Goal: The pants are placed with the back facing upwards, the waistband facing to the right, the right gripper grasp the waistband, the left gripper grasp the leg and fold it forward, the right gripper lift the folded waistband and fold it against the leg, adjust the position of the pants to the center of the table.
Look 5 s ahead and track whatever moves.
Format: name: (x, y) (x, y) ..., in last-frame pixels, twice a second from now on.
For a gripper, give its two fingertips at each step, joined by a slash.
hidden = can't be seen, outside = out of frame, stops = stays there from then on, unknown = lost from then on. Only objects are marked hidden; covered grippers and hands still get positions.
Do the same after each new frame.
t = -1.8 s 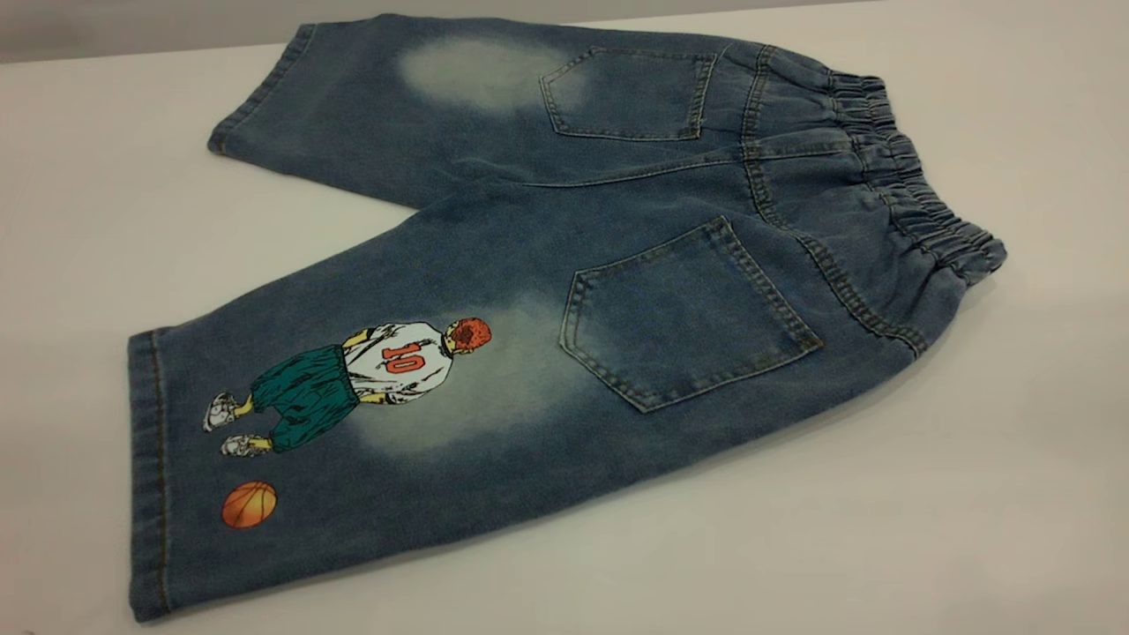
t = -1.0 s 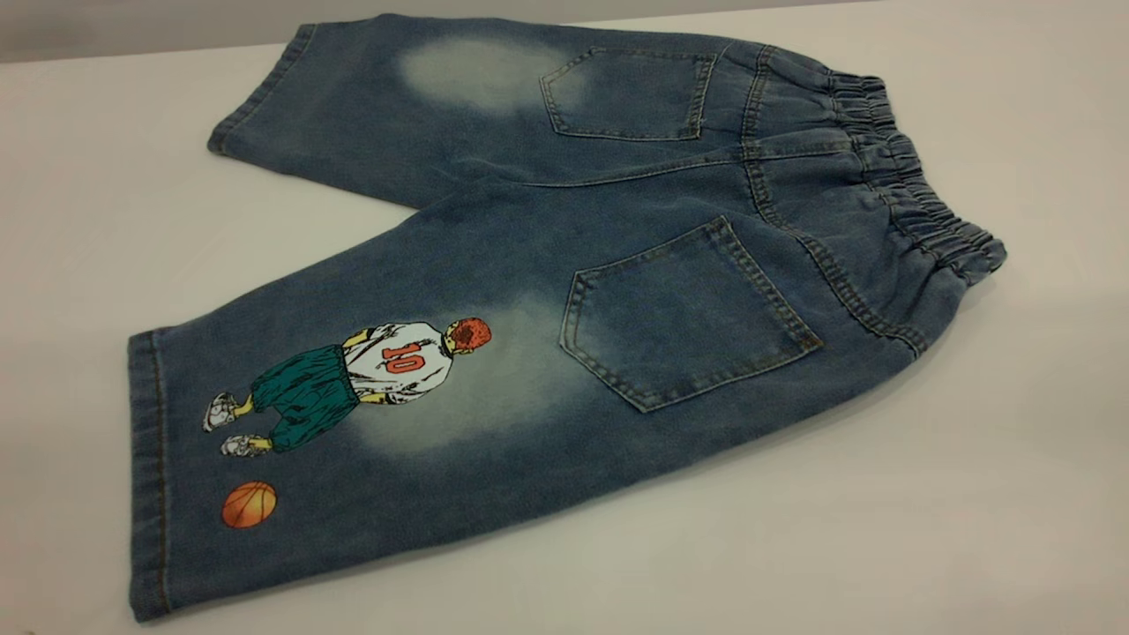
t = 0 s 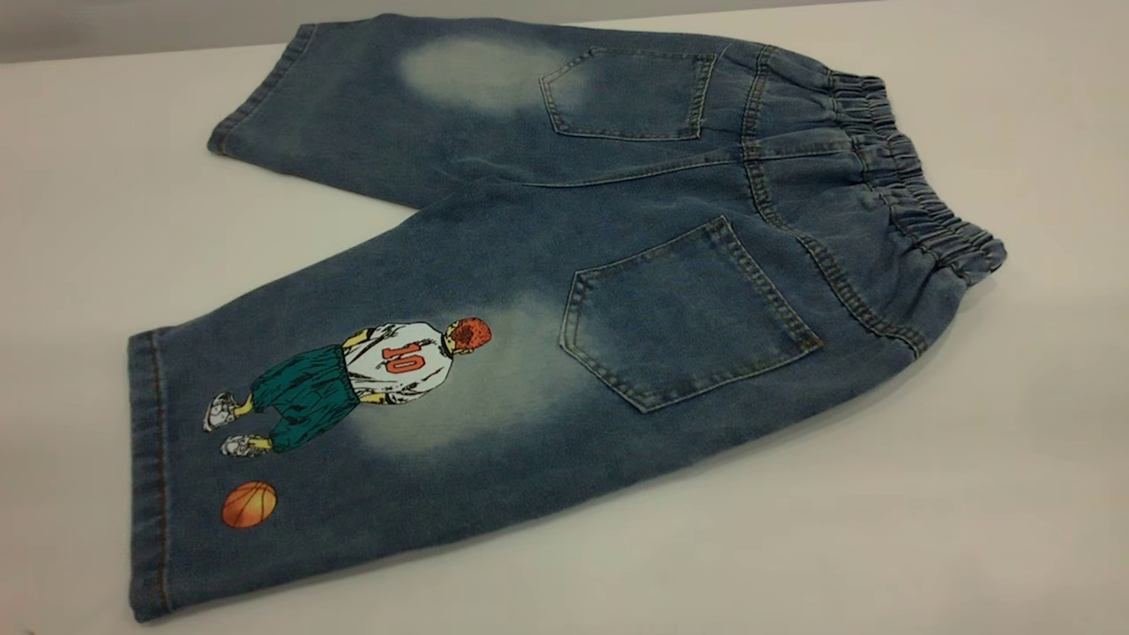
robot's left gripper: outside outside outside outside outside outside outside/(10, 93) (128, 158)/(164, 178) (145, 178)/(181, 198) (201, 198)/(233, 224) (201, 197)/(233, 223)
robot's right gripper: outside outside outside outside outside outside (1127, 47)/outside (1055, 149)/(1118, 166) (1010, 207)/(1064, 227) (1026, 210)/(1077, 232) (992, 236)/(1037, 263)

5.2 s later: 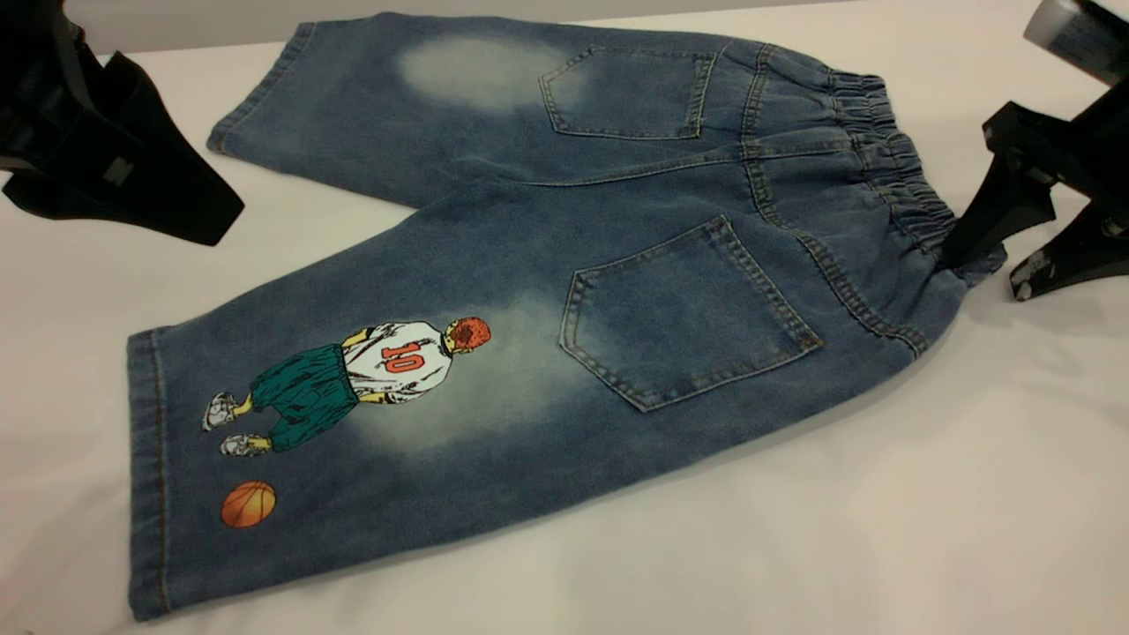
robot's left gripper: (201, 198)/(233, 224) (200, 201)/(232, 228) (191, 229)/(221, 257) (188, 356)/(213, 387) (136, 522)/(160, 559) (114, 531)/(142, 567) (122, 566)/(149, 601) (130, 553)/(156, 589) (162, 525)/(187, 559) (149, 551)/(171, 587) (174, 593)/(193, 632)
robot's right gripper: (992, 262)/(1038, 287) (960, 226)/(1001, 254) (968, 247)/(1000, 268) (981, 252)/(985, 255) (976, 242)/(980, 245) stops

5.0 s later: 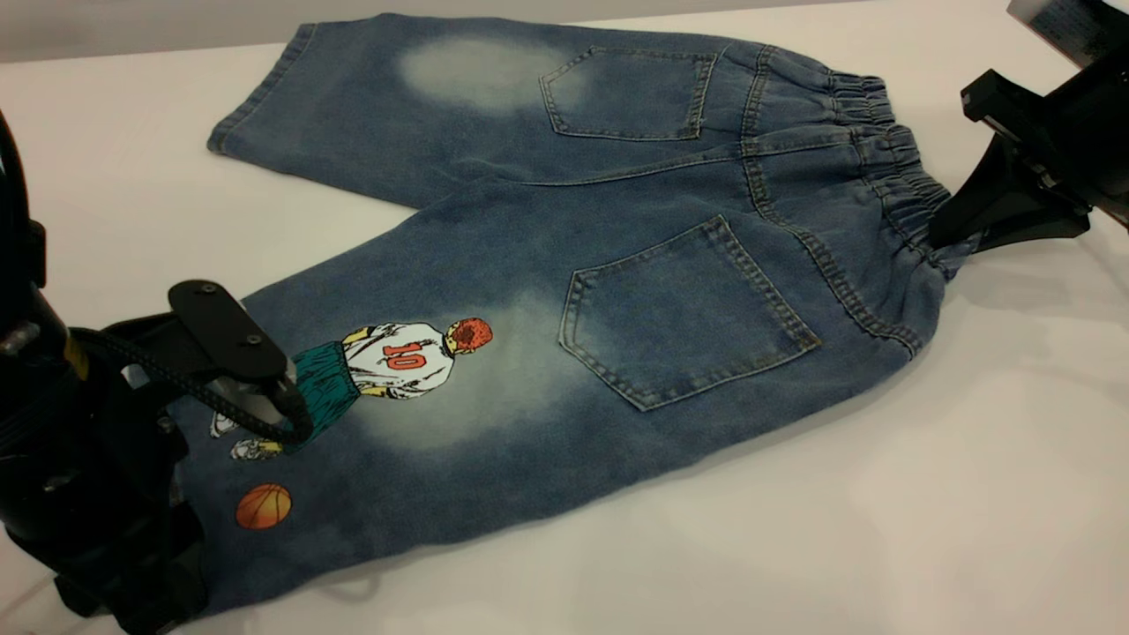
blue denim pants: (558, 282) (557, 276) (548, 240) (529, 179) (526, 146) (573, 112) (602, 106) (605, 116) (603, 125) (605, 127) (581, 127)
robot's left gripper: (175, 593)/(193, 631) (176, 600)/(181, 610) (100, 443)/(106, 452) outside outside outside outside outside outside outside outside
robot's right gripper: (974, 241)/(977, 243) (960, 227)/(963, 230) (1005, 126)/(1009, 129) (1041, 139)/(1045, 143) (1032, 46)/(1036, 51) (1042, 3)/(1046, 9) outside (971, 54)/(971, 60) (968, 94)/(968, 101) (973, 97)/(975, 107) outside/(974, 49)

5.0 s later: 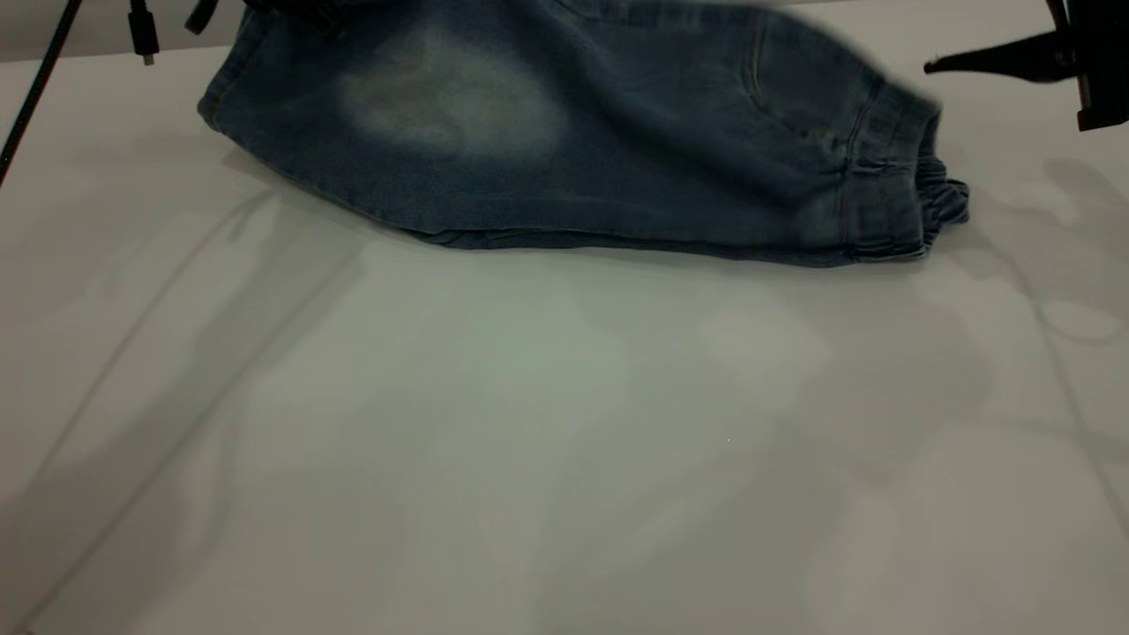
robot's right gripper: outside/(975, 53) outside/(960, 48) (942, 63)/(968, 131) (917, 140)/(951, 198) (908, 161)/(951, 224) (880, 180)/(919, 256) (875, 169)/(908, 241) (894, 122)/(917, 197) (895, 151)/(922, 225) (892, 135)/(916, 210) (892, 132)/(918, 211)

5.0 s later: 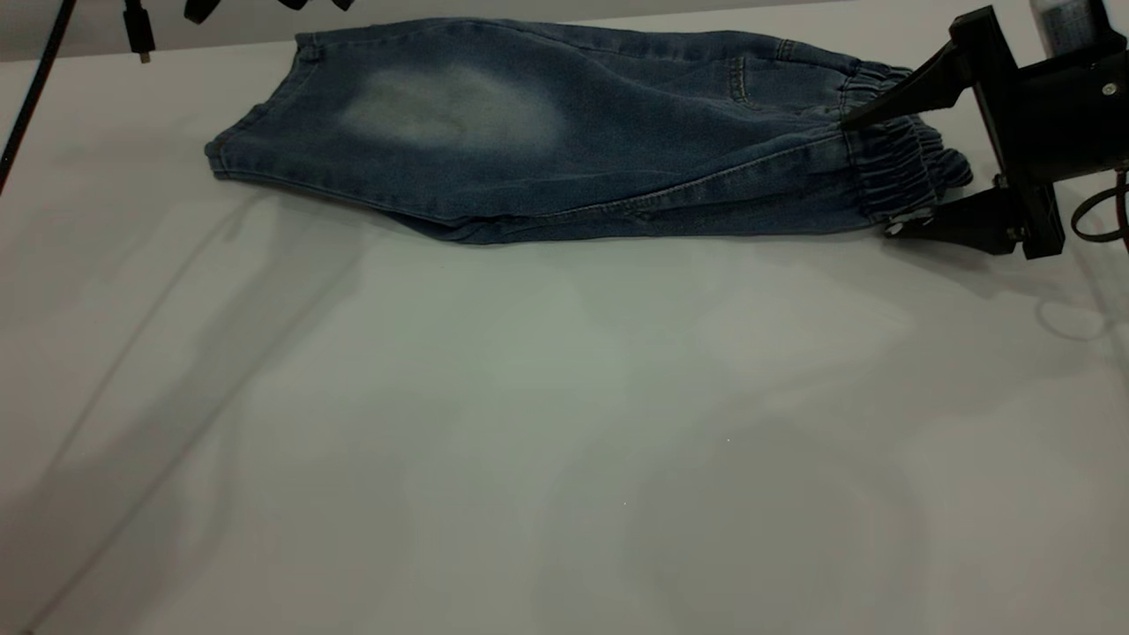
blue denim pants: (586, 131) (586, 131) (587, 131) (589, 132) (579, 132) (538, 136) (570, 151) (602, 166) (615, 173) stops
robot's left gripper: outside outside outside outside outside/(346, 5) (437, 43)/(479, 77) (550, 130)/(588, 165) (680, 181)/(721, 217) (586, 108)/(626, 144) (586, 160)/(623, 194) (646, 202)/(683, 234)
robot's right gripper: (894, 131)/(920, 210) (915, 135)/(938, 214) (927, 151)/(951, 221) (941, 184)/(953, 214) (927, 174)/(930, 184) (894, 82)/(895, 95) outside/(902, 2) outside outside outside outside

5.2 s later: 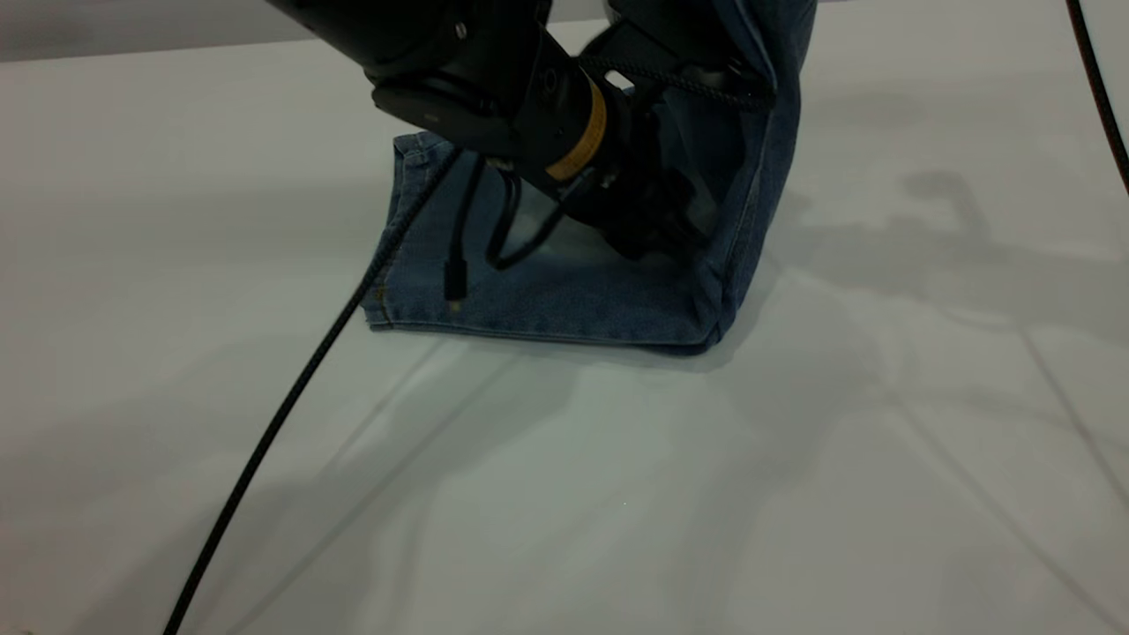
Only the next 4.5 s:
blue denim pants: (617, 182) (598, 189) (571, 208) (555, 229) (534, 244) (519, 253) (508, 256) (497, 259) stops
robot's left gripper: (651, 199)/(687, 231) (449, 9)/(490, 41) outside outside outside outside outside outside outside outside
robot's right gripper: outside outside outside outside (497, 41)/(506, 48) (434, 99)/(447, 108) (323, 8)/(375, 71) (251, 10)/(312, 57) (318, 76)/(383, 76) (465, 84)/(524, 65)

